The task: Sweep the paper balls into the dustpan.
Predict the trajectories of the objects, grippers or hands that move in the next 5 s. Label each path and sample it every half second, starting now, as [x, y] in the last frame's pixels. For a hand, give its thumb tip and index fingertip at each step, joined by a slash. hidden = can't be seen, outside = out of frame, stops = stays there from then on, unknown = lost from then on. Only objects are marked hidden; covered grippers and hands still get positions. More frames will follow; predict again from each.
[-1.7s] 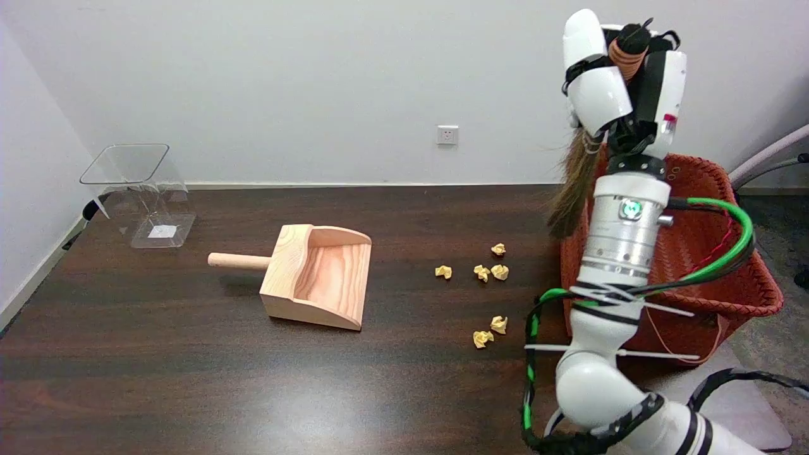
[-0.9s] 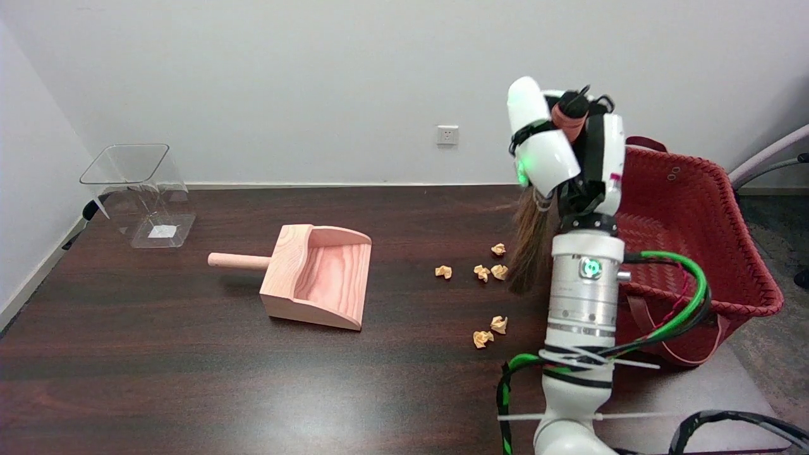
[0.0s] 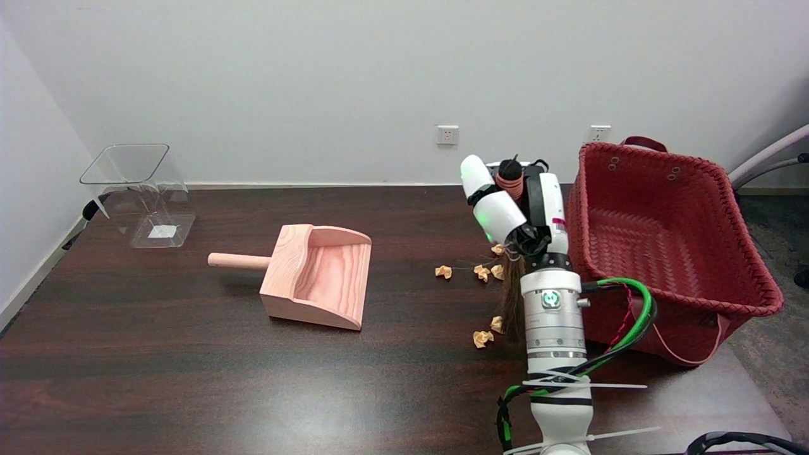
brown bristle hand broom: [516, 258] [515, 270] [514, 283] [495, 288] [464, 287] [433, 286] [410, 279] [392, 268] [369, 260] [353, 253] [362, 237]
white five-fingered robot hand: [471, 161]/[483, 196] [469, 176]/[480, 209] [466, 192]/[478, 222] [447, 198]/[458, 227] [417, 198]/[428, 227] [387, 197]/[398, 226] [367, 188]/[377, 218] [354, 174]/[362, 205] [340, 163]/[348, 196] [335, 152]/[341, 185] [349, 133]/[354, 169]

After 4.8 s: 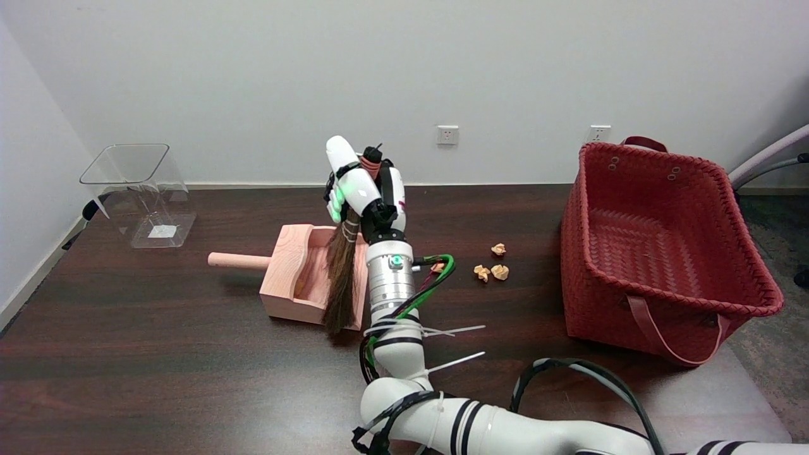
brown bristle hand broom: [349, 246] [383, 223] [416, 200] [449, 196] [481, 204] [513, 212] [516, 224] [500, 240] [484, 247] [459, 250] [427, 252]
crumpled yellow paper ball: [482, 272] hidden hidden hidden hidden [482, 272] [482, 272] [482, 272] [472, 273] [460, 276] hidden
white five-fingered robot hand: [336, 143]/[341, 177] [368, 119]/[374, 156] [400, 95]/[407, 135] [426, 95]/[435, 133] [448, 110]/[459, 145] [470, 125]/[484, 156] [470, 143]/[485, 172] [455, 163]/[470, 191] [440, 168]/[453, 196] [420, 166]/[430, 196] [393, 166]/[402, 196]

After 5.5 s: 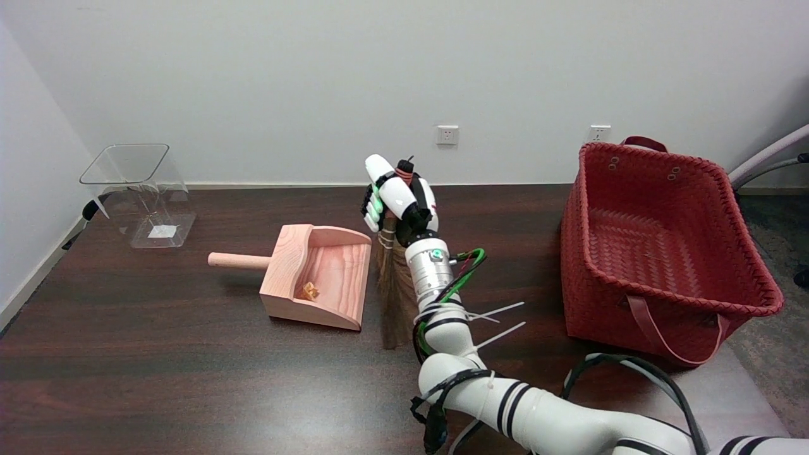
brown bristle hand broom: [398, 259] [378, 253] [366, 240] [368, 223] [391, 209] [407, 215] [399, 229] [375, 241] [351, 254] [341, 243] [345, 221]
white five-fingered robot hand: [374, 161]/[380, 191] [373, 150]/[374, 183] [385, 139]/[382, 171] [401, 120]/[396, 153] [415, 105]/[411, 141] [402, 117]/[406, 153] [372, 136]/[383, 170] [343, 148]/[354, 182] [313, 161]/[324, 194] [318, 144]/[325, 179] [333, 118]/[337, 155]

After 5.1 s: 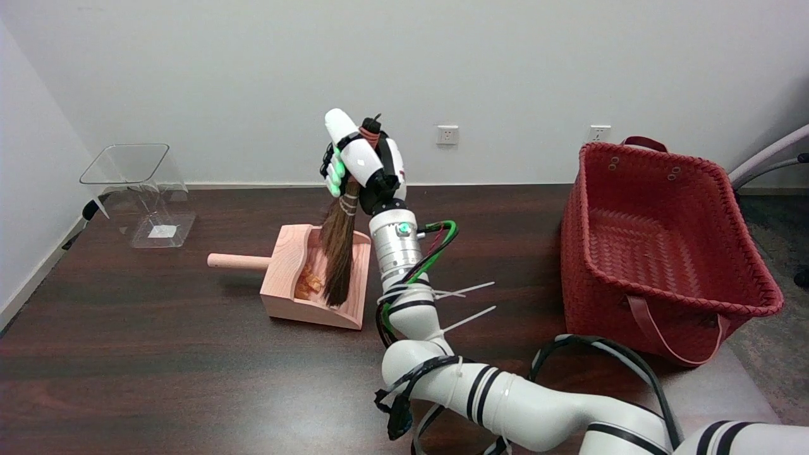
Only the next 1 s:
brown bristle hand broom: [346, 217] [371, 185] [392, 160]
white five-fingered robot hand: [335, 115]/[339, 152] [355, 82]/[359, 122] [372, 56]/[377, 99]

